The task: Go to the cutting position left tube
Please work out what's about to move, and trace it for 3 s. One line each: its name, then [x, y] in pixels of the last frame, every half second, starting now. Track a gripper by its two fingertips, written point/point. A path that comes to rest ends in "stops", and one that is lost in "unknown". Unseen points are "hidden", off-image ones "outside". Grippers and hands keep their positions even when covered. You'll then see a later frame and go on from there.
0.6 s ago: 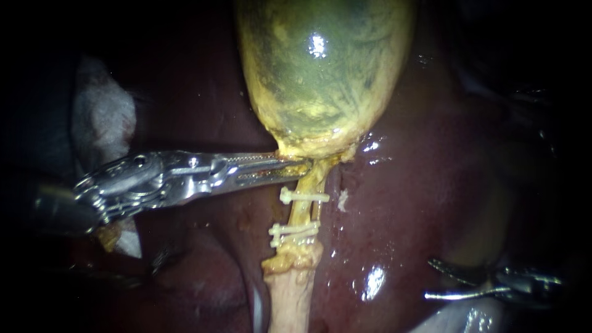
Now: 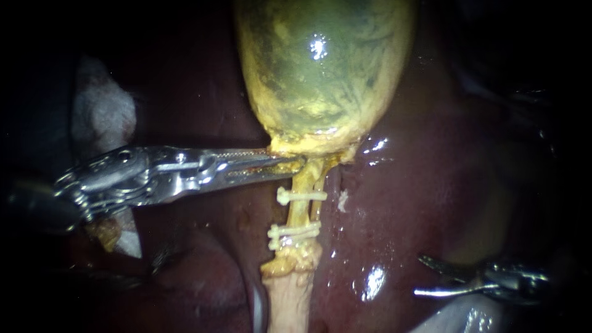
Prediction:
green-yellow gallbladder with clipped tubes: [320, 95] [315, 99] stops
left gripper: [304, 160]/[302, 168] [285, 168]/[282, 179] [270, 171]/[268, 184] [267, 170]/[264, 184] [270, 173]/[267, 186] [274, 175]/[270, 189] [276, 175]/[273, 189]
right gripper: [419, 257]/[414, 292] [385, 251]/[378, 286] [349, 245]/[340, 279] [319, 236]/[310, 269] [307, 224]/[296, 258] [299, 216]/[281, 244] [284, 220]/[260, 238]

